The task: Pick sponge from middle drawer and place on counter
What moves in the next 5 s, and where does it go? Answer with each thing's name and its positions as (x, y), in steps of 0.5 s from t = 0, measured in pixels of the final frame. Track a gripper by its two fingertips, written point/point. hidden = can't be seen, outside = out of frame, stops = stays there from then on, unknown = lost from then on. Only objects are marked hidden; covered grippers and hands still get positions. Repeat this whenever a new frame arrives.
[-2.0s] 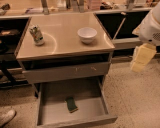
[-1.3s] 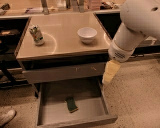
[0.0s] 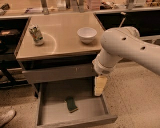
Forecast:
robot gripper with yellow fingers: (97, 95)/(96, 86) (95, 97)/(94, 88) (88, 104)/(88, 95) (87, 105)/(86, 96) (85, 106)/(84, 97) (83, 107)/(82, 98) (78, 108)/(78, 100) (73, 109)/(72, 101) (70, 110)/(70, 102) (70, 111)/(69, 104) (72, 114)/(71, 106)

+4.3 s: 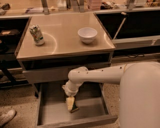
robot gripper with yellow fingers: (70, 111)/(69, 103) (71, 113)/(70, 105) (73, 115)/(72, 107) (75, 116)/(74, 108) (75, 116)/(74, 108) (75, 116)/(74, 108) (76, 116)/(74, 108) (74, 113)/(74, 109) (74, 112)/(73, 110) (74, 113)/(74, 110) (74, 111)/(74, 109)

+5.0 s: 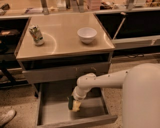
green and yellow sponge: (73, 104) (72, 102) (71, 99) (71, 97) (72, 90) (71, 89) (70, 85) (68, 79) (66, 69) (66, 64) (66, 58)
robot gripper with yellow fingers: (74, 111)/(74, 109) (73, 110)/(73, 108) (72, 107)/(72, 104) (73, 106)/(73, 103) (73, 101)/(73, 97) (73, 99)/(73, 96) (72, 95)/(72, 92) (70, 88)/(70, 85) (67, 79)/(67, 76) (67, 73)/(67, 70) (67, 67)/(67, 64)

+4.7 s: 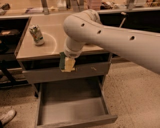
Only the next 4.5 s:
green and yellow sponge: (66, 62) (65, 56) (64, 50) (65, 45) (64, 42) (64, 41) stops
robot gripper with yellow fingers: (68, 72)/(68, 69) (67, 65)/(67, 62) (66, 59)/(66, 56) (67, 54)/(67, 51) (66, 50)/(66, 48) (66, 48)/(65, 46) (66, 47)/(65, 45) (66, 47)/(65, 45) (66, 48)/(66, 44) (67, 48)/(66, 42)

